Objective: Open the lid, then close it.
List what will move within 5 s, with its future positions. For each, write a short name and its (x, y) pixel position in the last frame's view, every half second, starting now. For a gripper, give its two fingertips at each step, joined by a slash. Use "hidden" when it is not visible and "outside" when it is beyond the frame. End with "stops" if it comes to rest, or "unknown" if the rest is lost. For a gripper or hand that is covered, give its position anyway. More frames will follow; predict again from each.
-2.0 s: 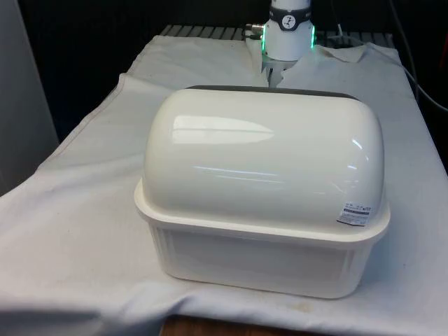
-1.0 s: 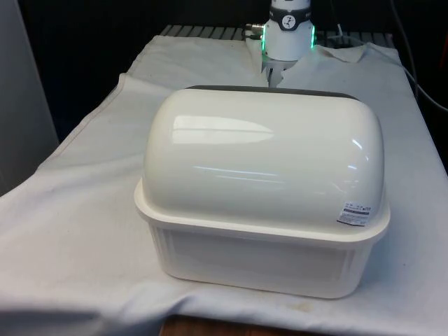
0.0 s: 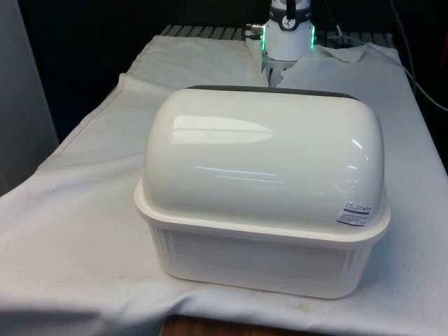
black two-finger gripper: (289, 19)/(293, 19) (292, 22)/(296, 22) (294, 26)/(299, 26) (297, 28)/(301, 28) (297, 34)/(302, 34) (291, 56)/(296, 56) (284, 75)/(289, 75) (279, 88)/(284, 88) (273, 101)/(278, 101) (267, 113)/(272, 113) (262, 118)/(267, 118)

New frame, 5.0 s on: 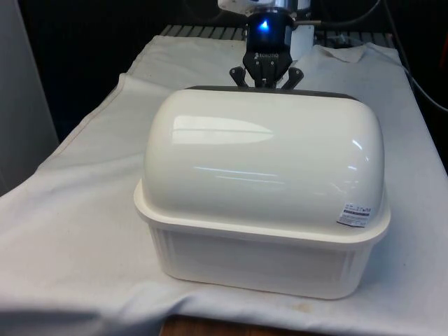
translucent gray lid with copper handle: (270, 120) (270, 122) (268, 120) (268, 119) (268, 124) (267, 131) stops
black two-finger gripper: (262, 118)/(267, 118) (260, 121)/(265, 121) (258, 115)/(263, 115) (256, 101)/(261, 101) (255, 92)/(260, 92) (255, 96)/(260, 96) (261, 81)/(267, 81) (266, 81)/(271, 81) (270, 81)/(276, 81) (286, 91)/(293, 91) (294, 95)/(300, 95)

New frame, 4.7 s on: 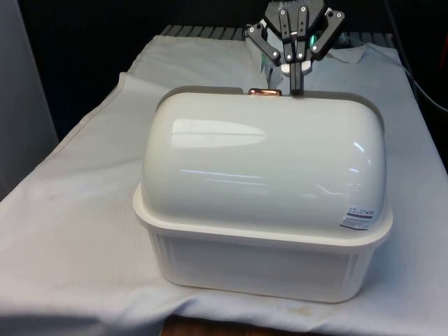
translucent gray lid with copper handle: (267, 130) (268, 126) (268, 123) stops
black two-finger gripper: (294, 95)/(300, 95) (293, 95)/(300, 95) (293, 95)/(299, 95) (297, 91)/(303, 91) (303, 87)/(309, 87) (296, 82)/(302, 81) (282, 78)/(289, 78) (279, 85)/(286, 84) (279, 94)/(285, 93) (281, 101)/(287, 100) (286, 94)/(292, 93)

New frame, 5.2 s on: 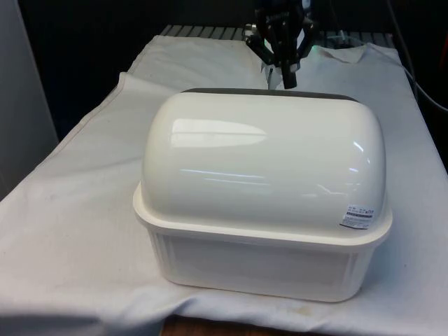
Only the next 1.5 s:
black two-finger gripper: (288, 88)/(294, 87) (290, 69)/(296, 68) (286, 64)/(292, 63) (282, 58)/(288, 57)

